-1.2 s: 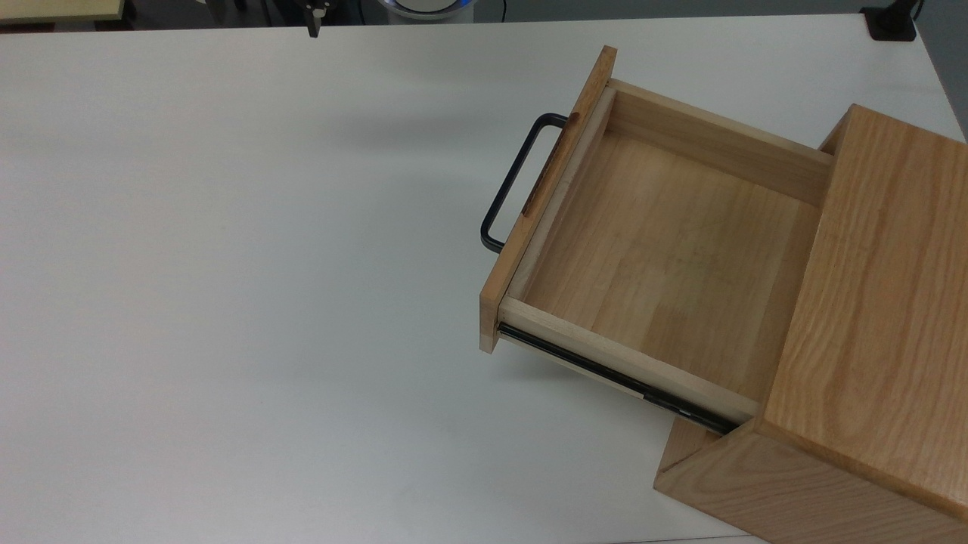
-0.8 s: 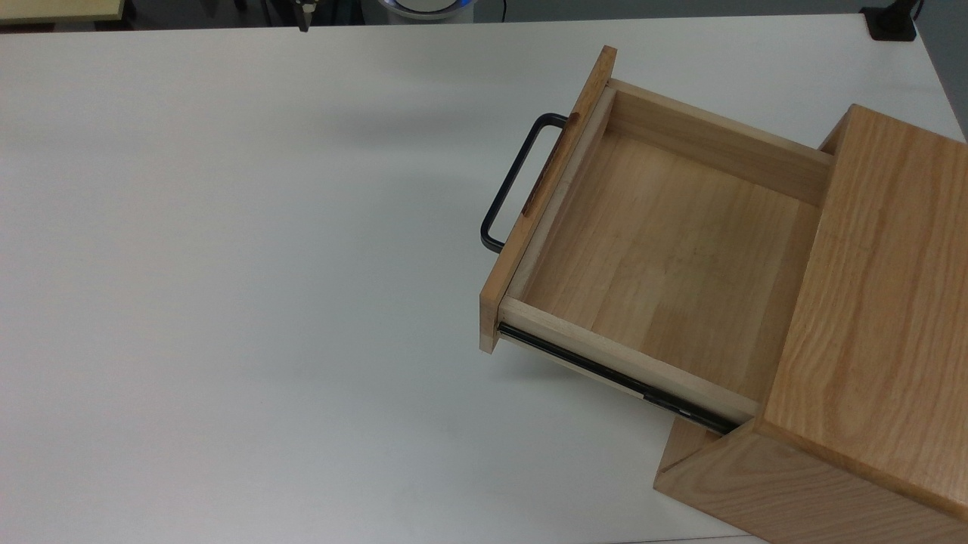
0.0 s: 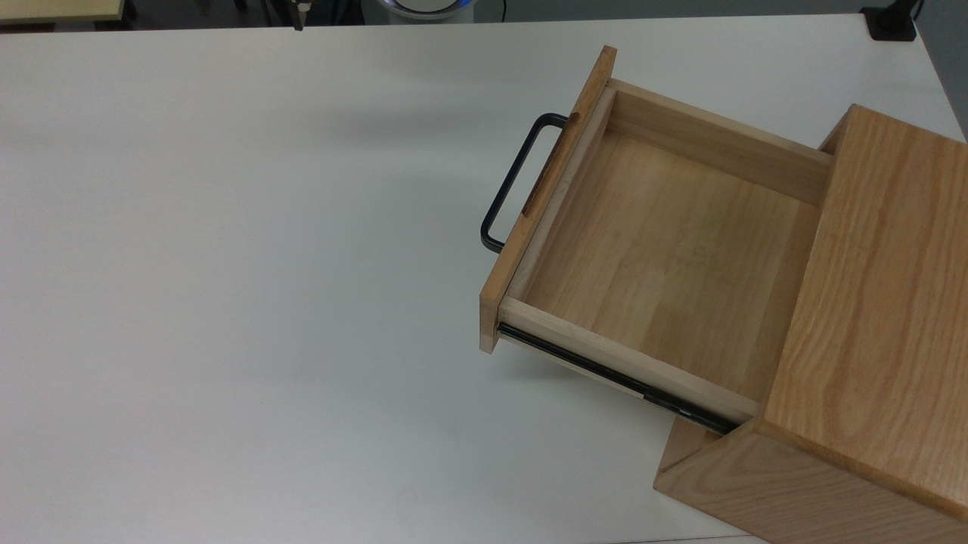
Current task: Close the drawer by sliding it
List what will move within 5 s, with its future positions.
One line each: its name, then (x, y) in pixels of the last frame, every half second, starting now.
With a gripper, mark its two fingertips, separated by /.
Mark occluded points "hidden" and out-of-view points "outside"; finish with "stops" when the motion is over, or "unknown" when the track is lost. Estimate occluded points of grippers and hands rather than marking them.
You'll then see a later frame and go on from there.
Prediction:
wooden drawer with black handle: (669, 248) (669, 248) (669, 248) (669, 248) (669, 248) (669, 248) (678, 251) (717, 267) (776, 289) (836, 311) (864, 322)
gripper: (215, 12)/(300, 26) (222, 29)/(308, 30) (262, 69)/(319, 45) (338, 72)/(339, 71) (381, 125)/(381, 125) (430, 177)/(431, 177) (485, 212)/(486, 212) (531, 241)/(531, 241) (598, 263)/(598, 263) (646, 295)/(647, 295) (665, 317)/(665, 317)

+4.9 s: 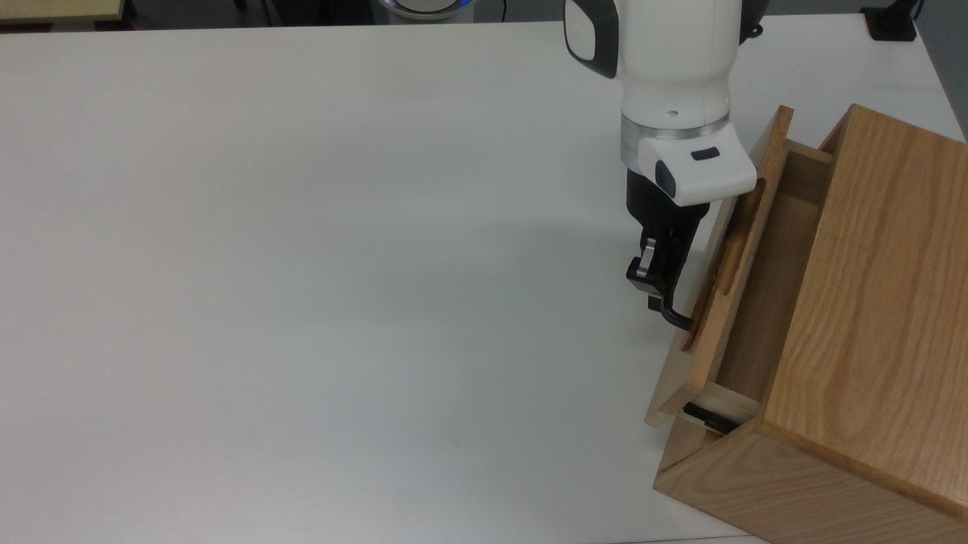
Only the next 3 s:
wooden drawer with black handle: (859, 320) (890, 332) (918, 343) stops
gripper: (663, 313)/(663, 313) (692, 335)/(692, 334) (717, 331)/(717, 331) (699, 302)/(703, 297) (489, 174)/(555, 142) (361, 66)/(447, 58) unknown

